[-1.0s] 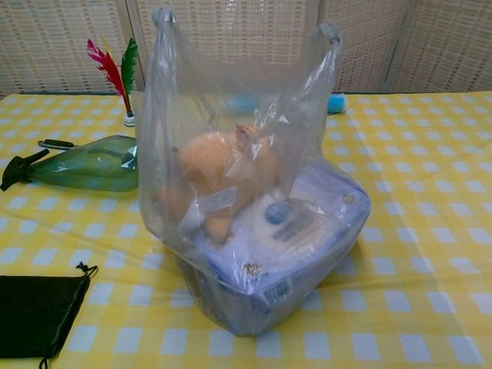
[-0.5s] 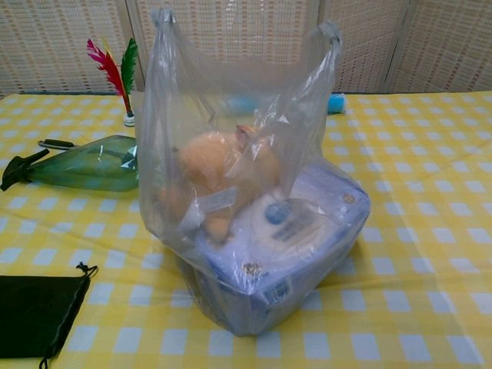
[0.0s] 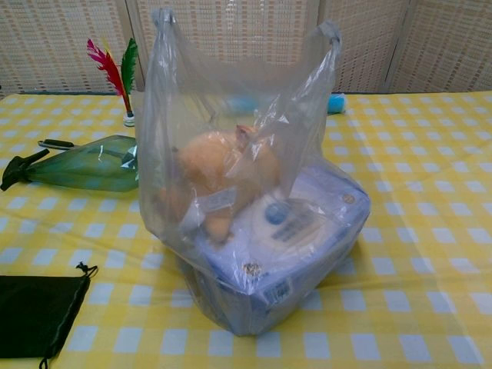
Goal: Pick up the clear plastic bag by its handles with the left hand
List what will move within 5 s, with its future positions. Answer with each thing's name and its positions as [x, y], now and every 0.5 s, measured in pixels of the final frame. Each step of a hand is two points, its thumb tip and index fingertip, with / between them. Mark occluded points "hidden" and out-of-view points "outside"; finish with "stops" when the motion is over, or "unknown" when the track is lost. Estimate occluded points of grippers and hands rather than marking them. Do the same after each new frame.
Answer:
left robot hand: outside [42, 147]/[122, 82] [75, 145]/[146, 79] [102, 135]/[163, 65] [119, 118]/[178, 49] [135, 95]/[199, 34] [150, 93]/[222, 44] [191, 81]/[262, 54] [232, 54]/[300, 47] [252, 39]/[319, 42] [250, 29]/[319, 40]

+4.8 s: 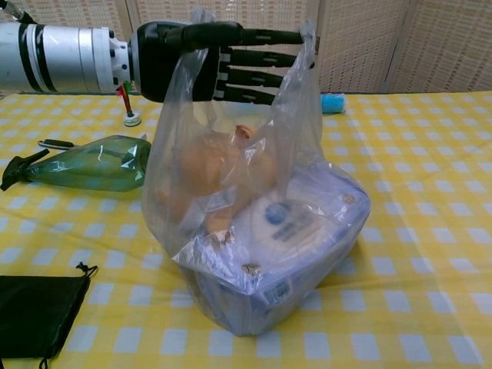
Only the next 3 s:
clear plastic bag: [249, 192] [252, 195] [255, 198] [257, 196] [257, 198] [233, 155] [187, 65]
orange plush toy: [218, 180] [218, 180] [218, 180] [219, 178] [220, 177] [198, 161] [145, 59]
lavender pack of wipes: [275, 241] [275, 241] [275, 241] [275, 241] [275, 241] [255, 220] [217, 121]
left robot hand: [241, 33]/[309, 38] [262, 24]/[334, 43] [294, 34]/[363, 62] [314, 7]/[402, 36] [329, 22]/[348, 27] outside outside

